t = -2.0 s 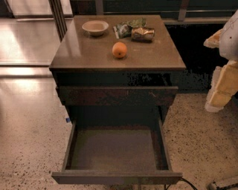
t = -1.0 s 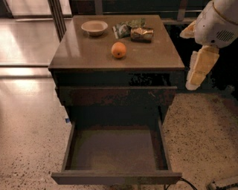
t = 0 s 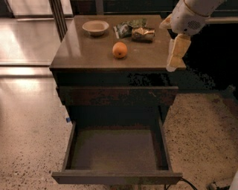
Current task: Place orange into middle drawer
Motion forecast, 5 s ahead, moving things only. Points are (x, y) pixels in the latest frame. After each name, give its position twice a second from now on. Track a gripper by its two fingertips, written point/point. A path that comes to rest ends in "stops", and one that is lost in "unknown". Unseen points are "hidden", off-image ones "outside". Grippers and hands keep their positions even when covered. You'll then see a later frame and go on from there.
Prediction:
robot gripper: (160, 27)/(170, 71) (147, 26)/(158, 64) (138, 22)/(150, 59) (134, 18)/(146, 55) (133, 17)/(144, 54) (133, 16)/(143, 54) (132, 16)/(143, 53) (132, 16)/(143, 54) (132, 16)/(143, 54) (132, 17)/(143, 54) (125, 20)/(138, 56)

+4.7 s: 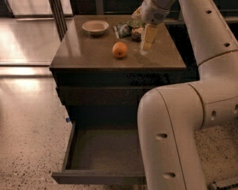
orange: (120, 50) (120, 50) (120, 50) (120, 50) (120, 50) (120, 50) (120, 50) (121, 52) (121, 52) (120, 47) (119, 43)
robot gripper: (132, 17)/(144, 54) (122, 21)/(135, 57) (113, 30)/(127, 64) (109, 37)/(123, 68) (111, 36)/(124, 67) (116, 38)/(126, 66) (117, 42)/(123, 64) (118, 46)/(121, 61) (118, 46)/(121, 61) (116, 40)/(121, 56) (115, 35)/(122, 52)

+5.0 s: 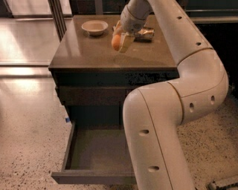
orange: (119, 43) (122, 30) (122, 29) (121, 34) (121, 39) (123, 50) (126, 61) (127, 69) (132, 79) (137, 92) (135, 102)
robot gripper: (115, 35)/(122, 52) (116, 22)/(124, 42) (116, 21)/(124, 41) (115, 25)/(123, 46) (114, 30)/(123, 51) (117, 41)/(125, 63) (120, 52)/(126, 75) (121, 60)/(127, 83) (126, 70)/(132, 92) (131, 83)/(137, 104) (130, 93)/(135, 113)

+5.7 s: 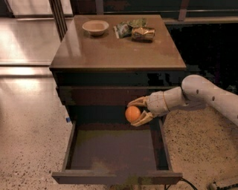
orange: (133, 114) (130, 121) (130, 127) (128, 134) (127, 141) (126, 147) (124, 147) (124, 146) (124, 146) (124, 145) (124, 144)
robot gripper: (128, 106)/(133, 125) (125, 112)/(130, 131) (125, 118)/(129, 137) (124, 125)/(127, 143) (123, 133)/(126, 150) (122, 139)/(126, 155) (120, 139)/(123, 155) (120, 139)/(123, 155) (121, 136)/(125, 157) (122, 133)/(127, 160) (123, 129)/(129, 163)

